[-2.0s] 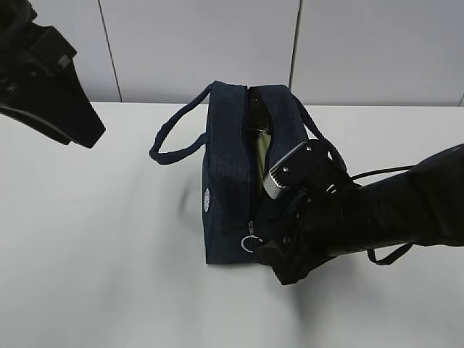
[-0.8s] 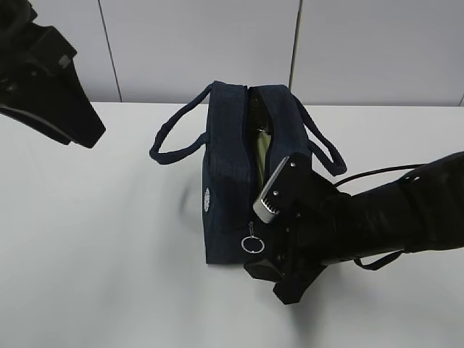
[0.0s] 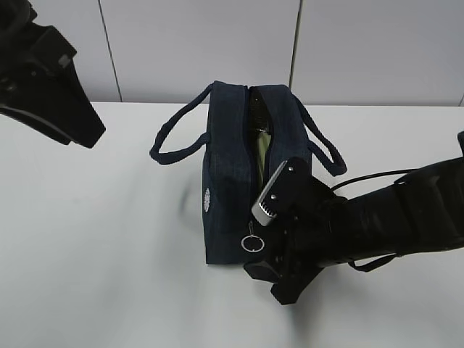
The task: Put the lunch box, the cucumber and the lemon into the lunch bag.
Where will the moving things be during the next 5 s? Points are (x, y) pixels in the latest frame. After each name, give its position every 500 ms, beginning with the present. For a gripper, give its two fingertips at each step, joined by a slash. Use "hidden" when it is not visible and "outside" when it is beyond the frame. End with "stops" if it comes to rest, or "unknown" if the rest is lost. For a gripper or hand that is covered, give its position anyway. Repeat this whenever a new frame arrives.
navy fabric lunch bag: (251, 171) (251, 171) (251, 171) (251, 171) (251, 171) (251, 170) (252, 169) (253, 167) (254, 161) (254, 154) (254, 152)
robot's left gripper: (109, 118)/(128, 120) (109, 118)/(129, 120) (109, 118)/(129, 120) (109, 118)/(129, 120) (109, 118)/(129, 120) (109, 118)/(129, 120) (109, 118)/(129, 120) (109, 118)/(129, 120) (109, 118)/(129, 120) (154, 149)/(172, 154) (210, 162)/(236, 172)
robot's right gripper: (245, 274)/(259, 246) (239, 267)/(254, 240) (238, 263)/(249, 245) (242, 259)/(247, 251) (247, 253)/(247, 253) (247, 232)/(247, 232) (249, 217)/(249, 217) (256, 186)/(256, 186) (254, 137)/(254, 137) (256, 104)/(256, 104) (256, 101)/(256, 101)

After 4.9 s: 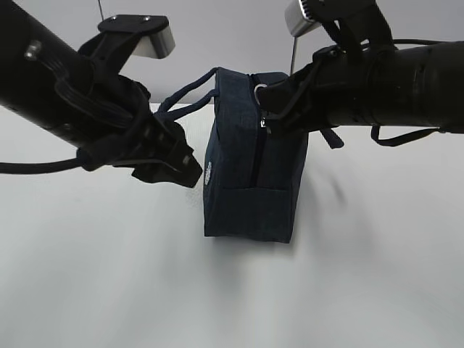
navy fabric lunch bag: (254, 152) (254, 152) (254, 152) (254, 152) (256, 154) (258, 160) (255, 162) (254, 161) (255, 163) stops
robot's left gripper: (206, 155)/(232, 165) (219, 156)/(245, 166) (240, 155)/(266, 164) (258, 166)/(264, 168) (265, 172)/(266, 172) (280, 182)/(281, 183) (271, 197)/(272, 197) (271, 198)/(271, 199) (268, 204)/(269, 204) (265, 209)/(274, 212) (251, 146)/(279, 146)
robot's right gripper: (256, 101)/(256, 101) (256, 99)/(256, 99) (257, 96)/(257, 96) (257, 96)/(257, 96) (260, 71)/(260, 71) (253, 57)/(253, 57) (259, 56)/(259, 56) (257, 41)/(257, 41) (251, 51)/(251, 51) stops

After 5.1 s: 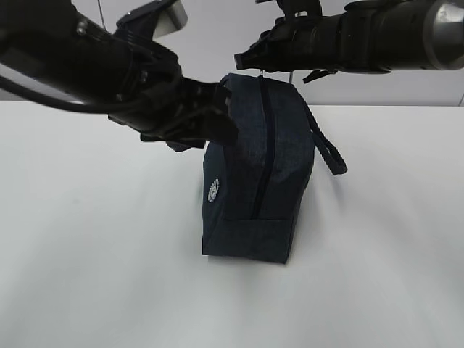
navy fabric lunch bag: (257, 166) (255, 166) (249, 169) (243, 171) (235, 179) (228, 188) (225, 198) (224, 198) (221, 197) (216, 196) (212, 196)
robot's left gripper: (243, 128)/(270, 127) (252, 99)/(276, 94) (264, 122)/(269, 122) (258, 135)/(259, 135) (248, 139)/(248, 139) (252, 154)/(252, 154) (250, 163)/(251, 163) (243, 155)/(257, 160) (237, 82)/(256, 84) (241, 111)/(259, 115) (247, 135)/(260, 138)
robot's right gripper: (252, 54)/(252, 54) (251, 51)/(251, 51) (250, 51)/(250, 51) (250, 51)/(250, 51) (254, 63)/(254, 63) (256, 70)/(256, 70) (254, 92)/(254, 92) stops

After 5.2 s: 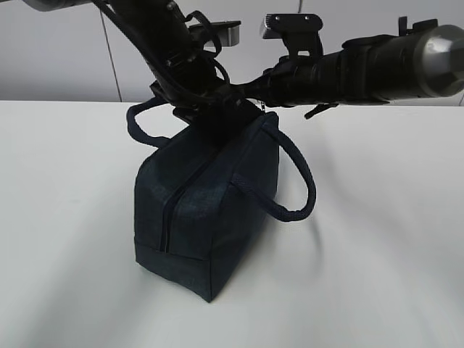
navy fabric lunch bag: (210, 196) (210, 196) (210, 196) (209, 194) (208, 194) (207, 195) (206, 195) (204, 194) (201, 193) (198, 192) (195, 191)
robot's left gripper: (253, 136)/(254, 136) (253, 135)/(254, 135) (254, 134)/(254, 134) (255, 133)/(255, 133) (254, 134)/(254, 134) (253, 134)/(253, 134) (253, 134)/(253, 134) (252, 135)/(253, 135) (250, 135)/(250, 135) (236, 132)/(236, 132) (229, 129)/(229, 130)
robot's right gripper: (254, 91)/(254, 91) (261, 101)/(261, 101) (265, 110)/(265, 110) (266, 119)/(266, 119) (263, 122)/(263, 122) (262, 128)/(262, 128) (262, 128)/(262, 128) (258, 123)/(274, 127) (260, 90)/(278, 92) (269, 79)/(286, 76) (281, 107)/(296, 98)

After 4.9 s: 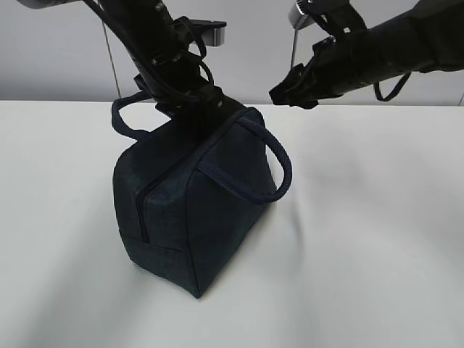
robot's left gripper: (229, 130)/(229, 130) (225, 129)/(231, 130) (205, 89)/(227, 95) (176, 32)/(202, 37) outside outside outside stops
robot's right gripper: (271, 99)/(285, 90) (315, 136)/(328, 126) (358, 131)/(376, 124) (385, 95)/(408, 89) (445, 54)/outside outside outside outside stops

